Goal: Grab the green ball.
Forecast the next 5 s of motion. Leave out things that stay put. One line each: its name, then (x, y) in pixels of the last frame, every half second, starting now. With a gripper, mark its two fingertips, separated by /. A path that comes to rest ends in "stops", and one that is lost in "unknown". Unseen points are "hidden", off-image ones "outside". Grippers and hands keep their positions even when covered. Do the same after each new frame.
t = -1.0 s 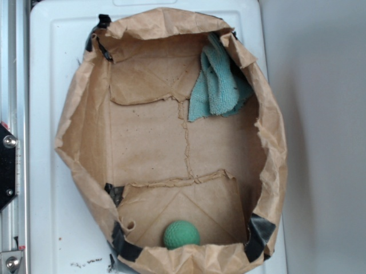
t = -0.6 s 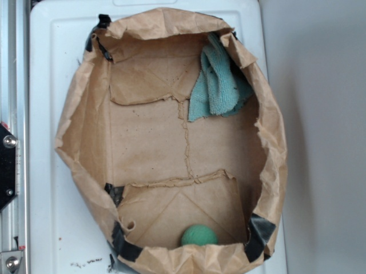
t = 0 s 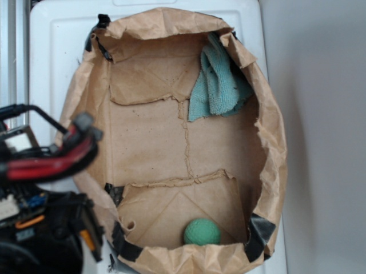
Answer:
green dimpled ball: (202, 235) (196, 244) (197, 243) (198, 242) (198, 242) (198, 242) (198, 242) (198, 242) (198, 242) (198, 247) hidden
black robot gripper: (63, 240)/(86, 205) (93, 224)/(124, 185) (129, 171)/(157, 126) (155, 171)/(188, 126) (160, 171)/(194, 126) (160, 170)/(196, 131) (160, 169)/(199, 136) (161, 176)/(202, 148) (166, 214)/(209, 188) (173, 242)/(216, 220) (179, 255)/(214, 236)

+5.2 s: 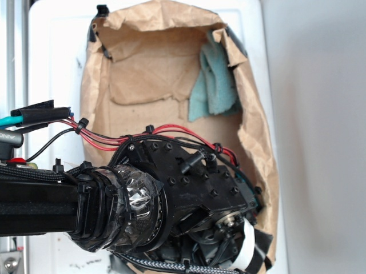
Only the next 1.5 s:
black robot gripper: (182, 260)/(213, 243) (173, 230)/(206, 209) (169, 170)/(202, 147) (166, 117)/(200, 91)

